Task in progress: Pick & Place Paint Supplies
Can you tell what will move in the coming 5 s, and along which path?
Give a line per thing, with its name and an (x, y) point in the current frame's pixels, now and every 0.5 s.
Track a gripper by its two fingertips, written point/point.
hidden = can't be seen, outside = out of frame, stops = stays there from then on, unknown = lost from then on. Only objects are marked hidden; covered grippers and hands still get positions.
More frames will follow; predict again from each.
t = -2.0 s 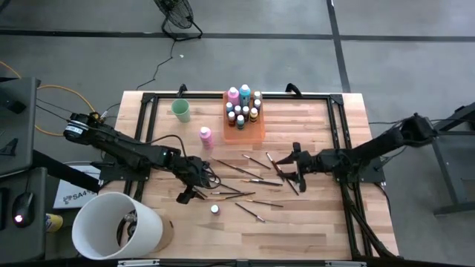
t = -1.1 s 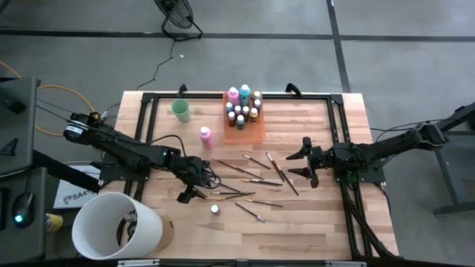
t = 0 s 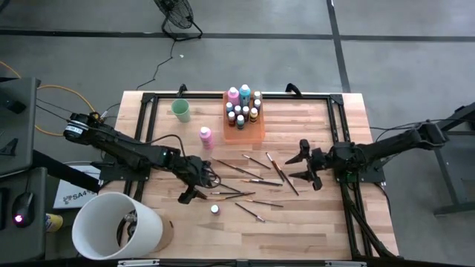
small dark red paint bottle: (215, 210) (215, 210) (215, 210) (215, 210) (216, 210) (216, 209) (226, 188) (239, 161) (247, 139) (249, 124) (250, 119)
robot's left gripper: (212, 188)/(206, 199) (211, 191)/(205, 201) (211, 197)/(203, 207) (217, 197)/(209, 207) (221, 206)/(212, 216) (222, 206)/(215, 214) (221, 208)/(217, 213) (245, 169)/(245, 176) (256, 125)/(258, 131) (255, 115)/(259, 119) (252, 116)/(256, 120)
robot's right gripper: (288, 174)/(285, 164) (291, 169)/(289, 158) (291, 169)/(289, 158) (291, 169)/(289, 158) (291, 169)/(289, 158) (291, 169)/(289, 158) (291, 169)/(289, 158) (290, 166)/(289, 156) stops

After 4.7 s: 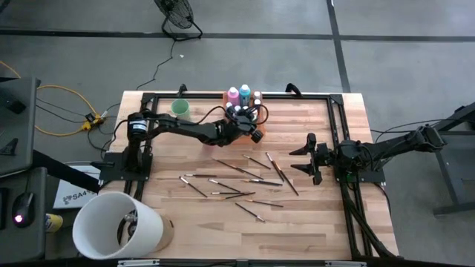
robot's left gripper: (253, 115)/(257, 118) (251, 117)/(255, 120) (251, 117)/(255, 120) (250, 117)/(255, 121) (252, 115)/(257, 120) (250, 114)/(258, 121) (246, 110)/(254, 117) (245, 104)/(253, 112) (228, 108)/(234, 118) (209, 115)/(215, 125) (200, 120)/(208, 126)

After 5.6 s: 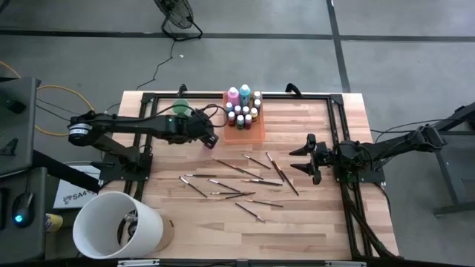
large pink paint bottle: (206, 138) (206, 138) (206, 138) (206, 138) (212, 133) (228, 124) stops
robot's left gripper: (201, 124)/(209, 130) (198, 126)/(207, 132) (201, 128)/(205, 131) (204, 126)/(208, 130) (213, 120)/(217, 124) (223, 111)/(227, 116) (229, 113)/(233, 117) (232, 116)/(235, 120) (231, 114)/(235, 119) (229, 109)/(234, 116) (223, 96)/(228, 104)
robot's right gripper: (290, 164)/(289, 154) (290, 164)/(289, 154) (290, 164)/(289, 154) (290, 164)/(289, 154) (290, 164)/(289, 154) (289, 163)/(289, 153) (290, 163)/(289, 153) (289, 163)/(289, 153) (290, 163)/(289, 153) (289, 157)/(289, 147) (290, 138)/(294, 130)

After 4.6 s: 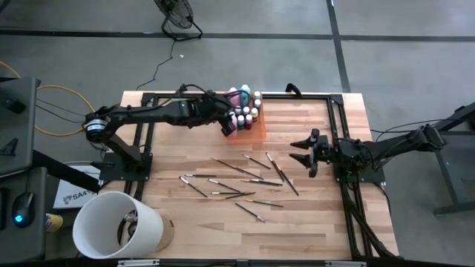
robot's left gripper: (228, 106)/(233, 113) (221, 96)/(226, 104) (208, 108)/(212, 117) (207, 120)/(209, 129) stops
robot's right gripper: (289, 154)/(290, 145) (290, 137)/(295, 129) (283, 143)/(288, 137) (279, 152)/(285, 146) (276, 161)/(282, 155) (273, 161)/(280, 156) (273, 165)/(280, 159) (273, 165)/(280, 159) (273, 165)/(280, 160) (273, 165)/(280, 159) (276, 159)/(284, 154)

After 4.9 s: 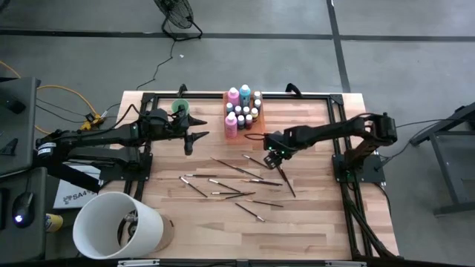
orange-tipped paintbrush: (285, 178) (285, 178) (285, 178) (285, 178) (286, 178) (286, 178) (286, 178) (285, 172) (268, 148) (248, 124) (243, 117)
robot's left gripper: (207, 123)/(209, 131) (207, 123)/(209, 131) (207, 123)/(209, 131) (207, 123)/(209, 131) (207, 123)/(209, 131) (207, 123)/(209, 131) (207, 123)/(209, 131) (207, 123)/(209, 131) (208, 121)/(210, 129) (227, 118)/(228, 127) (242, 113)/(243, 122)
robot's right gripper: (275, 159)/(282, 154) (277, 158)/(284, 153) (276, 160)/(284, 155) (277, 161)/(285, 156) (276, 163)/(283, 158) (276, 163)/(283, 158) (277, 163)/(280, 161) (275, 164)/(275, 164) (265, 148)/(265, 148) (245, 118)/(246, 118) (241, 113)/(241, 113)

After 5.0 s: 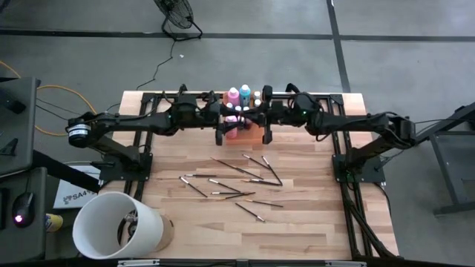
orange-tipped paintbrush: (243, 117) (243, 117) (225, 104) (205, 94) (183, 95) hidden hidden hidden (179, 103) stops
robot's left gripper: (242, 113)/(243, 122) (242, 115)/(243, 118) (235, 102)/(236, 103) (204, 89)/(205, 89) (183, 91)/(184, 91) (181, 92)/(184, 92) (181, 92)/(185, 92) (195, 87)/(199, 88) (207, 93)/(210, 96) (211, 97)/(214, 100) (211, 98)/(214, 101)
robot's right gripper: (241, 113)/(241, 113) (241, 113)/(241, 113) (243, 108)/(245, 103) (254, 113)/(259, 101) (255, 112)/(260, 100) (256, 111)/(262, 100) (259, 116)/(265, 105) (269, 130)/(276, 120) (273, 145)/(279, 136) (264, 150)/(271, 143) (254, 152)/(261, 144)

